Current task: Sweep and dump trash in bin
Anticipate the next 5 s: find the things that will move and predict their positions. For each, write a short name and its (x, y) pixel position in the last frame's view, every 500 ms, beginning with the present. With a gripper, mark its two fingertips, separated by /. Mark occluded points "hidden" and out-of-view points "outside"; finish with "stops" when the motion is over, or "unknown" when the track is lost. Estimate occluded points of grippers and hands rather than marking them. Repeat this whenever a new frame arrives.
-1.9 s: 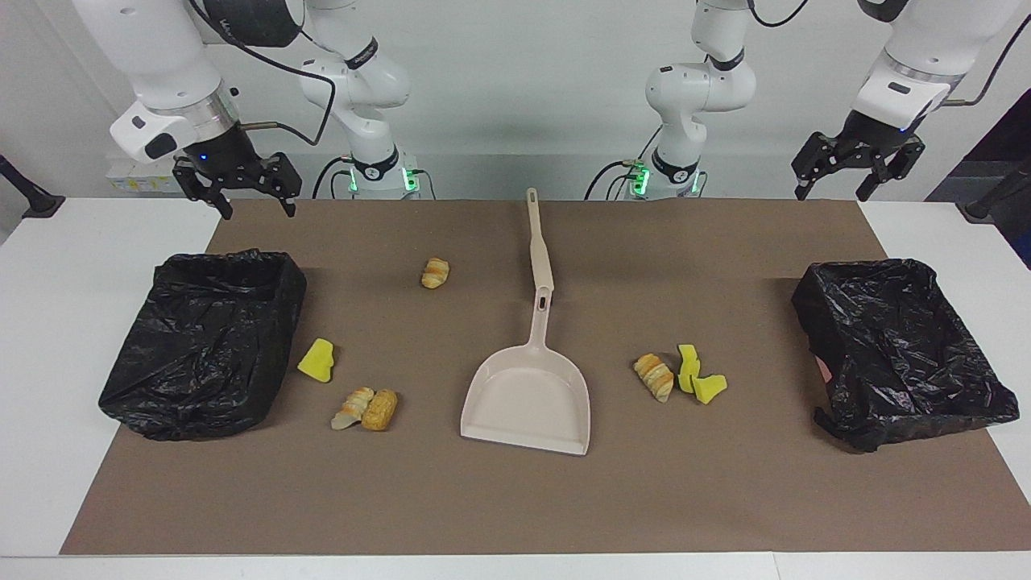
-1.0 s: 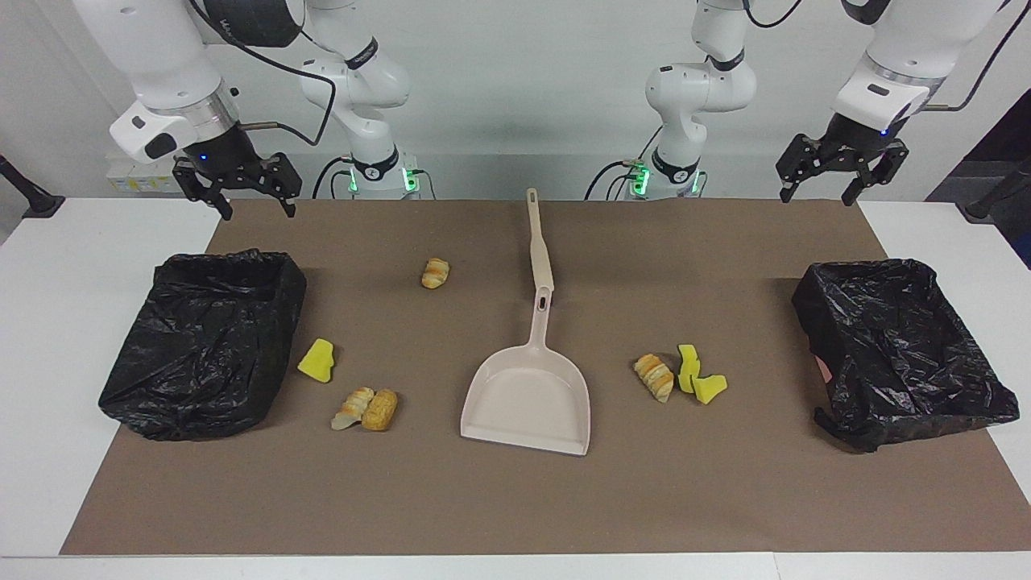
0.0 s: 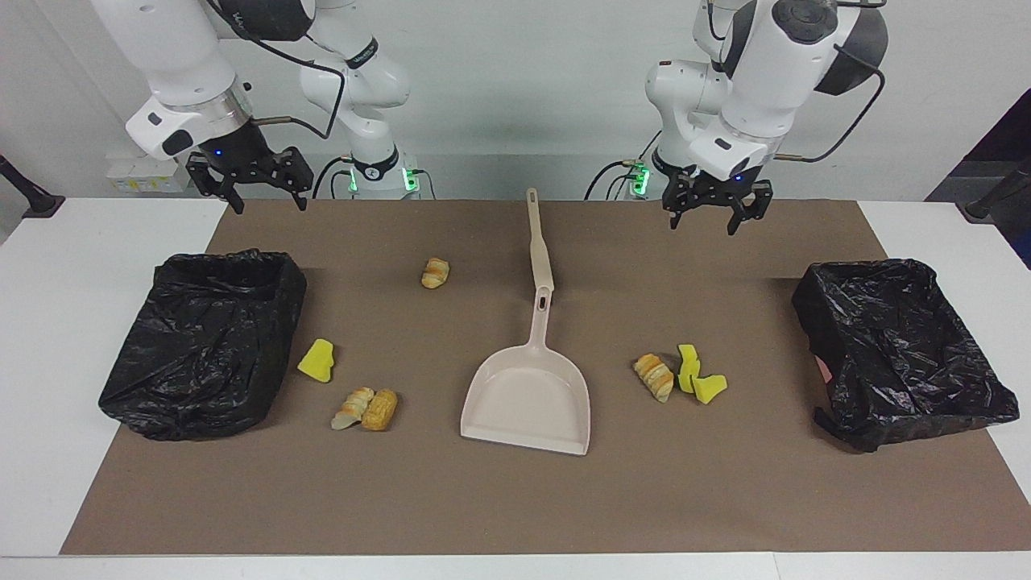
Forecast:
beige dustpan: (528, 390) (528, 390) (528, 390) (528, 390) (528, 390) (528, 390) (529, 387) (526, 382) (523, 378) (513, 363) (499, 344)
beige hand brush: (538, 246) (538, 246) (538, 246) (538, 246) (538, 246) hidden hidden hidden (670, 277) (721, 311) (754, 347)
robot's left gripper: (677, 226)/(730, 231) (614, 218)/(661, 224) (556, 214)/(598, 219) (525, 225)/(563, 229) (521, 223)/(554, 225) (533, 227)/(543, 227) (549, 228)/(559, 228) (578, 225)/(589, 224) (663, 237)/(676, 236) (748, 283)/(761, 282) (757, 320)/(770, 319)
robot's right gripper: (244, 210)/(302, 207) (321, 249)/(376, 248) (407, 298)/(456, 300) (454, 323)/(502, 331) (490, 355)/(535, 364) (524, 334)/(565, 341) (519, 319)/(546, 325) (521, 315)/(537, 317) (518, 314)/(532, 315) (488, 302)/(503, 297) (439, 303)/(450, 292)

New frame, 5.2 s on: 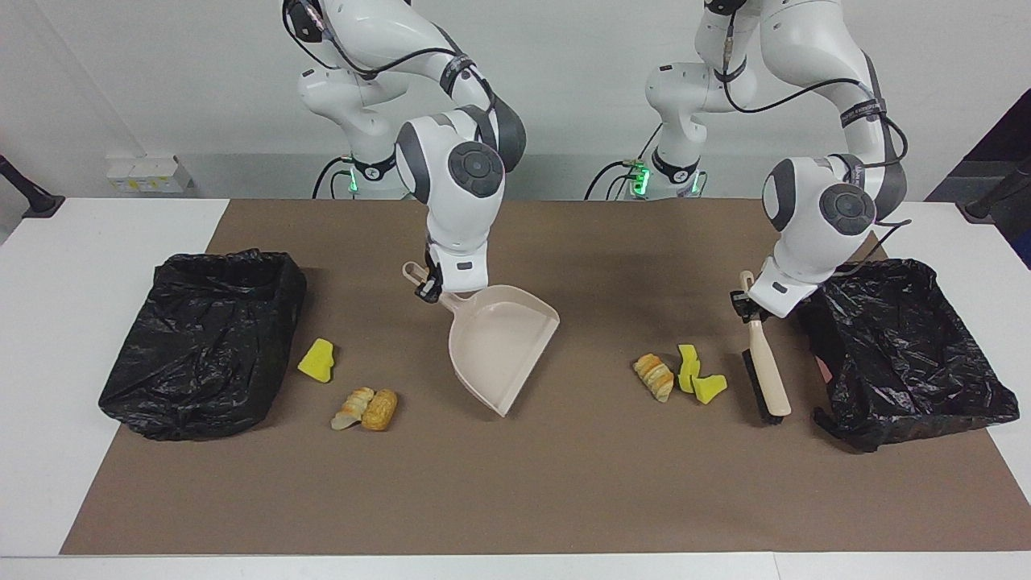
beige dustpan: (495, 338) (493, 335) (494, 345) (502, 349) (504, 350) (504, 350) (500, 349) (469, 343) (465, 347) (453, 365) (448, 372)
beige hand brush: (764, 358) (728, 342) (670, 338) (599, 325) (564, 314) (566, 310) (583, 300) (597, 331) (591, 315) (583, 302) (580, 296)
striped bread piece: (654, 377) (654, 377) (614, 374) (541, 365) (505, 367) (495, 357) (491, 355) (459, 350) (454, 354) (440, 369) (435, 375)
yellow-green sponge piece: (688, 367) (687, 369) (637, 373) (563, 355) (507, 347) (505, 353) (509, 371) (478, 366) (468, 372) (456, 391) (451, 400)
yellow-green sponge piece: (709, 387) (703, 385) (655, 385) (579, 372) (542, 376) (541, 373) (549, 347) (522, 339) (517, 344) (506, 369) (501, 379)
robot's left gripper: (748, 320)/(760, 319) (698, 300)/(709, 299) (642, 295)/(653, 296) (595, 284)/(606, 286) (558, 272)/(569, 275) (575, 254)/(587, 256) (602, 273)/(614, 275) (586, 287)/(597, 288) (575, 274)/(587, 274) (559, 246)/(571, 245) (597, 296)/(609, 296)
robot's right gripper: (434, 299)/(443, 288) (433, 314)/(438, 300) (435, 329)/(439, 316) (441, 340)/(443, 327) (445, 342)/(447, 329) (444, 342)/(446, 329) (415, 339)/(418, 325) (403, 336)/(405, 322) (395, 340)/(399, 326) (378, 350)/(384, 335) (400, 350)/(405, 336)

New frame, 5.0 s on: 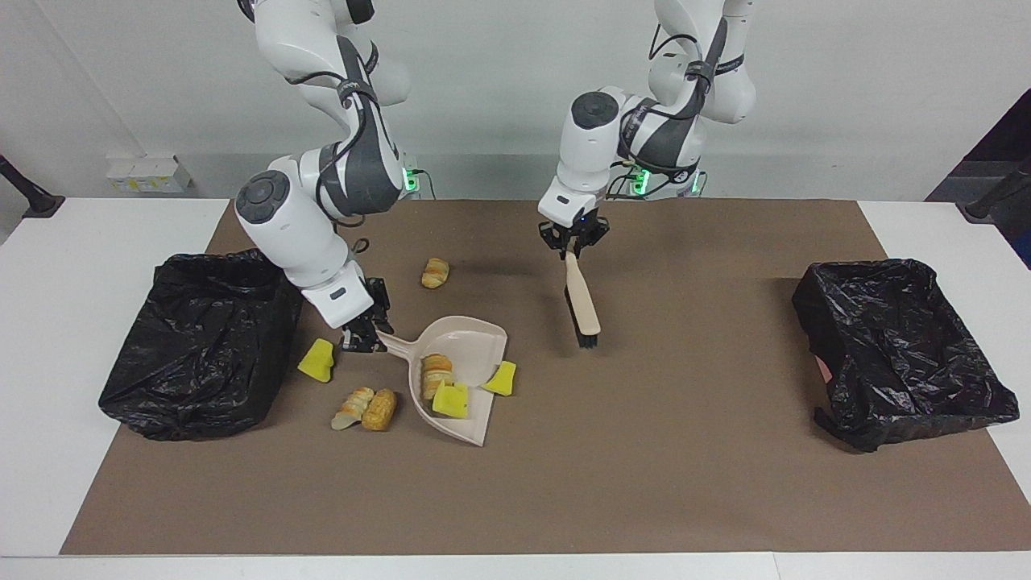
beige dustpan: (448, 372) (466, 363) (465, 360) (463, 358) (458, 353) (426, 352) (308, 347) (214, 321) (163, 305) (143, 305) (127, 294)
beige hand brush: (580, 296) (566, 313) (546, 313) (541, 305) (557, 272) (568, 263) stops
striped bread piece: (435, 375) (458, 369) (460, 366) (459, 364) (454, 357) (421, 354) (304, 342) (209, 316) (175, 310) (189, 328) (208, 348)
yellow-green sponge piece: (451, 400) (473, 387) (474, 384) (474, 381) (474, 372) (439, 371) (310, 366) (211, 340) (181, 334) (199, 355) (219, 375)
yellow-green sponge piece: (501, 379) (520, 365) (515, 361) (505, 358) (487, 344) (457, 342) (342, 335) (248, 309) (213, 305) (224, 318) (234, 324)
robot's left gripper: (597, 296)/(609, 296) (567, 278)/(578, 280) (545, 274)/(556, 276) (526, 257)/(537, 260) (557, 230)/(568, 231) (544, 229)/(554, 228) (549, 230)/(559, 229) (549, 232)/(564, 231) (559, 250)/(597, 244) (632, 280)/(673, 275) (715, 270)/(764, 270)
robot's right gripper: (401, 350)/(406, 336) (407, 349)/(410, 335) (398, 353)/(403, 332) (397, 351)/(401, 336) (390, 347)/(394, 333) (328, 338)/(333, 324) (220, 324)/(230, 310) (121, 293)/(133, 279) (54, 260)/(66, 246) (49, 261)/(61, 246) (26, 238)/(39, 223)

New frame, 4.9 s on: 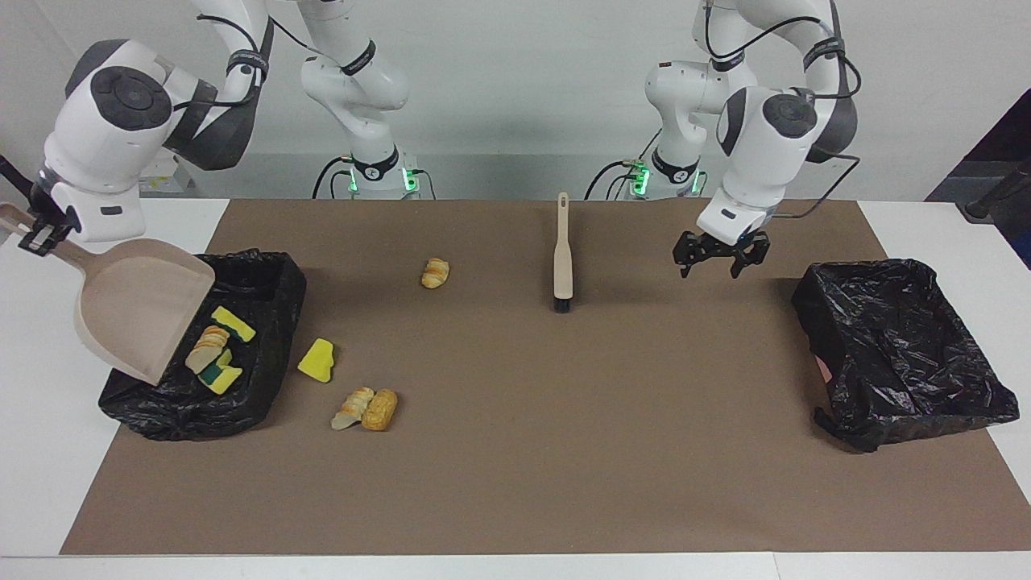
beige dustpan: (132, 301) (113, 276) (183, 304) (226, 328) (343, 369) (452, 397) (530, 408) stops
robot's left gripper: (694, 274)/(741, 274) (749, 252)/(802, 250) (761, 243)/(816, 241) (762, 241)/(817, 240) (773, 239)/(828, 237) (776, 239)/(831, 236) (779, 231)/(835, 229) (784, 266)/(842, 264) (764, 324)/(824, 326) (684, 342)/(743, 350) (590, 345)/(643, 356)
robot's right gripper: (36, 249)/(49, 234) (10, 217)/(23, 202) (93, 248)/(109, 236) (190, 259)/(209, 251) (317, 291)/(335, 287) (452, 319)/(467, 320) (533, 338)/(548, 339) (528, 334)/(562, 336) (528, 295)/(576, 297) (543, 237)/(586, 241) (536, 225)/(573, 227)

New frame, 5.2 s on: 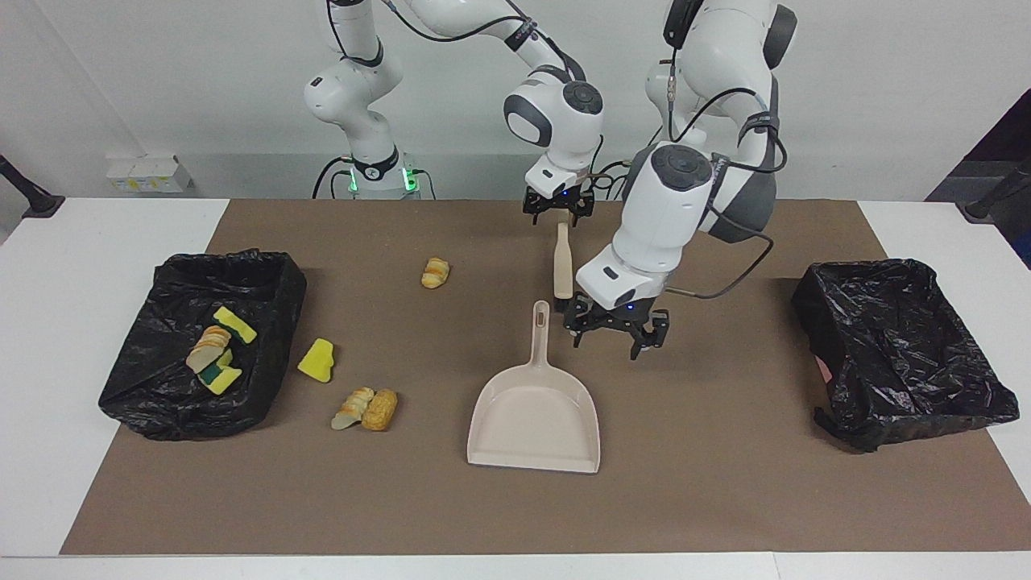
beige dustpan: (535, 409) (535, 409) (535, 409) (536, 411) (558, 416) (585, 374) (607, 338) (609, 327) stops
beige hand brush: (562, 258) (562, 258) hidden (522, 247) (472, 253) (408, 274) (348, 295) (320, 328) (327, 353) (358, 361) (389, 368)
yellow sponge piece: (317, 359) (317, 359) (317, 359) (317, 359) (317, 359) (317, 359) (317, 359) (319, 362) (331, 367) (370, 372) (423, 374)
striped bread piece: (351, 408) (351, 408) (351, 408) (351, 408) (351, 408) (351, 408) (351, 408) (351, 408) (351, 408) (377, 411) (424, 417)
golden bread roll: (380, 409) (380, 409) (380, 409) (380, 409) (380, 409) (380, 409) (380, 409) (380, 409) (380, 409) (404, 406) (448, 400)
robot's left gripper: (564, 347)/(614, 358) (534, 339)/(579, 350) (531, 338)/(572, 348) (545, 345)/(559, 348) (609, 346)/(623, 354) (655, 313)/(665, 325) (660, 296)/(668, 308) (664, 286)/(671, 297) stops
robot's right gripper: (542, 220)/(575, 221) (552, 222)/(565, 222) (553, 219)/(563, 219) (520, 201)/(531, 203) (467, 210)/(479, 213) (410, 238)/(422, 240) (361, 237)/(373, 241) (323, 274)/(336, 278) (344, 303)/(357, 305) (404, 306)/(416, 305) (370, 311)/(384, 309)

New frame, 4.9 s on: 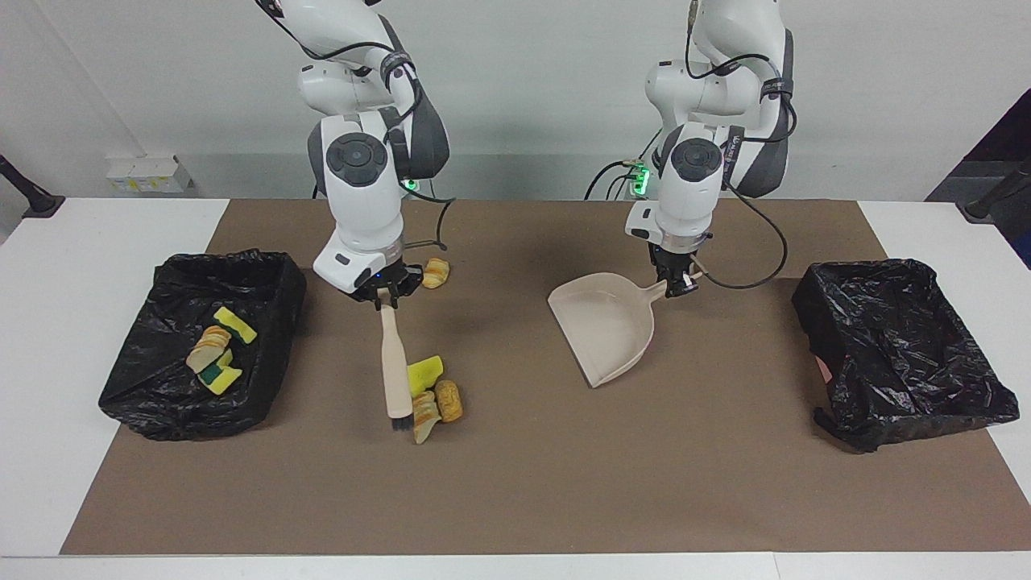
beige hand brush: (395, 366) (376, 388) (368, 413) (438, 393) (521, 360) (504, 332) (440, 326) (414, 286) (437, 243) (470, 294) (461, 314)
yellow sponge piece: (424, 374) (422, 374) (422, 374) (436, 367) (453, 358) (453, 358) (453, 358) (453, 358) (453, 358) (465, 378) (471, 386)
striped bread piece: (424, 417) (424, 417) (424, 417) (475, 395) (548, 364) (579, 346) (577, 336) stops
golden bread roll: (448, 400) (448, 400) (448, 400) (496, 378) (564, 345) (594, 319) (591, 311) stops
small croissant piece: (435, 272) (435, 272) (435, 272) (435, 272) (435, 272) (435, 272) (435, 272) (435, 272) (435, 272) (476, 328) (488, 345)
robot's right gripper: (380, 307)/(394, 305) (325, 348)/(339, 346) (380, 358)/(393, 355) (465, 331)/(477, 327) (531, 293)/(543, 288) (471, 283)/(484, 280) (434, 258)/(445, 262) (452, 213)/(461, 220) (478, 210)/(486, 217) (492, 257)/(501, 261) (473, 260)/(484, 263)

